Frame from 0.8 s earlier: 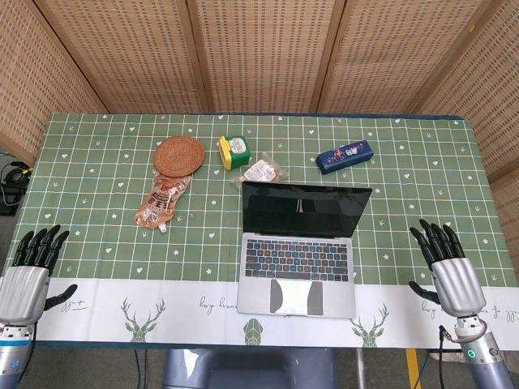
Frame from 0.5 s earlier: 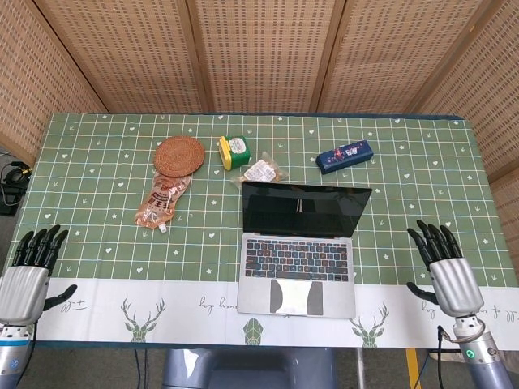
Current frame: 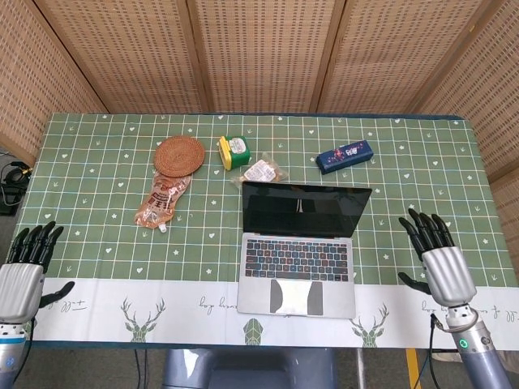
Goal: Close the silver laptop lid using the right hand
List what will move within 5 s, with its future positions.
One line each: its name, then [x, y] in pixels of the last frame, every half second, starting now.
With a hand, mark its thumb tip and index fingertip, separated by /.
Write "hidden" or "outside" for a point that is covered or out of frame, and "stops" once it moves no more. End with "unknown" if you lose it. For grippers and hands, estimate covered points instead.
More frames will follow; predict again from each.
silver laptop: [299, 249] [299, 249] [299, 249] [299, 249] [299, 256] [299, 264] [299, 269] [298, 273] stops
right hand: [399, 274]/[400, 218] [369, 208]/[361, 177] [339, 192]/[325, 163] [332, 196]/[321, 169] [332, 205]/[323, 182] [332, 218]/[325, 200] [330, 227]/[324, 210] [328, 234]/[321, 218] [326, 241]/[319, 228] [326, 250]/[318, 240] [323, 261]/[315, 251]

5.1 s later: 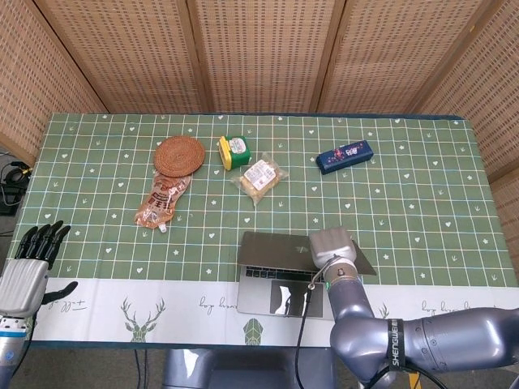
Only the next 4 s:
right hand: [323, 263]/[315, 253] [320, 271]/[311, 260] [319, 277]/[310, 266] [319, 281]/[310, 270] [319, 284]/[311, 274] [319, 287]/[311, 276] [322, 289]/[314, 279] [323, 287]/[315, 277] [323, 280]/[315, 270]

